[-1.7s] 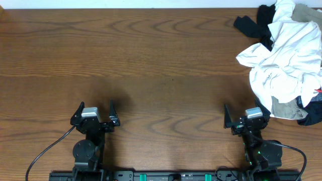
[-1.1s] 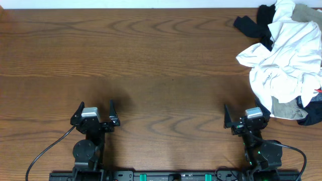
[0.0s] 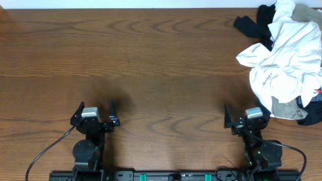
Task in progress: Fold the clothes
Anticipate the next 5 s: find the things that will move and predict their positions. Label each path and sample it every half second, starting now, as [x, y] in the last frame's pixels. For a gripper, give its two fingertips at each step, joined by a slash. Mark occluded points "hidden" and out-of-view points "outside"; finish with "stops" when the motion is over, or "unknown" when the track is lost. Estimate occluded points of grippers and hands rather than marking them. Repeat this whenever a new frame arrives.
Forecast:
white Puma T-shirt: [294, 64] [294, 64] [294, 64] [294, 64] [294, 64] [294, 63] [294, 62] [295, 60] [294, 58] [279, 57] [249, 64]
black garment: [254, 30] [254, 30] [254, 30] [254, 30] [254, 30] [254, 30] [254, 30] [254, 30] [254, 30] [251, 30] [244, 31]
robot's left gripper: [84, 104]/[111, 102] [86, 104]/[112, 102] [83, 98]/[110, 96] [88, 86]/[117, 87] [92, 84]/[120, 85] [95, 83]/[122, 83] stops
robot's right gripper: [225, 105]/[253, 98] [226, 104]/[253, 99] [231, 92]/[260, 89] [232, 80]/[261, 76] [311, 75]/outside [308, 93]/[319, 102] [306, 93]/[313, 99] [307, 91]/[307, 91] [320, 50]/[320, 50] [214, 54]/[214, 54] [170, 66]/[170, 66]

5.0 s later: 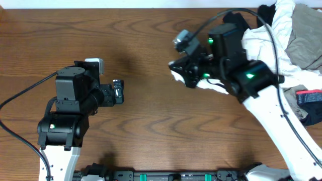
white Puma T-shirt: [249, 64] [225, 73] [211, 78] [209, 78] [209, 78] [191, 71] [167, 65] [160, 65] stops
robot's left gripper: [95, 82]/[122, 82] [95, 82]/[122, 82] [101, 80]/[127, 82] [122, 79]/[143, 79] [131, 83]/[141, 84] [128, 73]/[128, 73] [70, 42]/[91, 37] [124, 73]/[143, 73] [173, 93]/[191, 96] [185, 107]/[203, 106] [195, 104]/[200, 104]
robot's right gripper: [170, 66]/[170, 66] [127, 41]/[134, 33] [202, 41]/[218, 38] [238, 63]/[257, 62] [238, 64]/[257, 64] [238, 64]/[257, 64] [238, 66]/[257, 65] [238, 67]/[257, 67] [244, 67]/[264, 68] stops

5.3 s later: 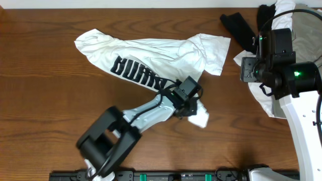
white Puma T-shirt: [158, 65] [147, 58] [130, 75] stops
robot's left gripper: [191, 109]/[191, 109] [113, 82]/[114, 82] [78, 83]/[78, 83] stops
robot's right gripper: [244, 67]/[264, 68] [239, 66]/[260, 67] [219, 75]/[236, 75] [195, 99]/[209, 98] [191, 115]/[203, 113] [189, 109]/[197, 107] [195, 110]/[195, 110] [203, 101]/[203, 101] [206, 100]/[206, 100] [207, 103]/[208, 103] [209, 105]/[209, 105]

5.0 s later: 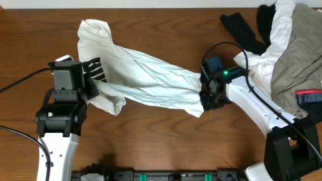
white Puma T-shirt: [132, 75] [147, 63] [160, 56] [168, 70] [171, 75] [170, 75] [168, 74] [168, 63] [170, 16] [177, 35] [177, 67]
robot's left gripper: [79, 82]/[80, 82] [75, 74]/[76, 74] [50, 42]/[51, 42] [69, 54]/[70, 54] [67, 59]/[68, 59] [66, 58]/[67, 58] [35, 55]/[36, 55] [80, 3]/[80, 3] outside [100, 58]/[101, 58] [109, 81]/[114, 81]
robot's right gripper: [209, 105]/[209, 105] [216, 85]/[216, 85] [273, 39]/[273, 39] [273, 43]/[273, 43] [277, 44]/[277, 44] [277, 45]/[277, 45] outside [265, 7]/[265, 7] outside [279, 54]/[279, 54] [274, 72]/[274, 72]

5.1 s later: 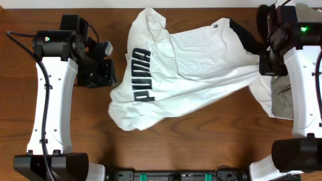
white Puma T-shirt: [176, 73] [178, 72] [178, 72] [178, 72] [178, 72] [177, 73] [172, 75] [152, 86] [164, 103] [168, 54] [168, 14]
robot's left gripper: [110, 84]/[117, 83] [103, 89]/[113, 87] [108, 111]/[117, 108] [112, 119]/[121, 116] [114, 118]/[123, 114] [121, 117]/[121, 117] [101, 76]/[102, 76] [48, 54]/[49, 54] [29, 42]/[30, 42] outside outside
robot's right gripper: [275, 72]/[275, 72] [281, 73]/[281, 73] [281, 72]/[281, 72] [281, 72]/[281, 72] [281, 72]/[281, 72] [281, 72]/[281, 72] [273, 67]/[273, 67] [320, 43]/[320, 43] outside [280, 2]/[280, 2] [301, 1]/[301, 1]

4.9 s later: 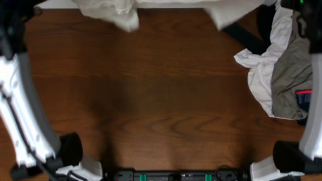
white Puma T-shirt: [169, 5] [164, 51] [165, 62] [167, 64] [163, 61] [161, 59] stops
robot's left gripper: outside [82, 59]/[83, 58] [94, 93]/[95, 93] [94, 99]/[95, 99] [88, 74]/[88, 74] [86, 68]/[87, 68] [85, 66]/[87, 65] [87, 76]/[91, 74] [103, 94]/[107, 92] [100, 98]/[107, 95] [106, 100]/[108, 99]
robot's right gripper: outside [279, 52]/[279, 52] [265, 88]/[265, 88] [265, 94]/[265, 94] [263, 65]/[263, 65] [254, 64]/[254, 64] [252, 55]/[252, 55] [244, 54]/[255, 56] [242, 70]/[251, 72] [241, 73]/[250, 75] [241, 73]/[250, 75]

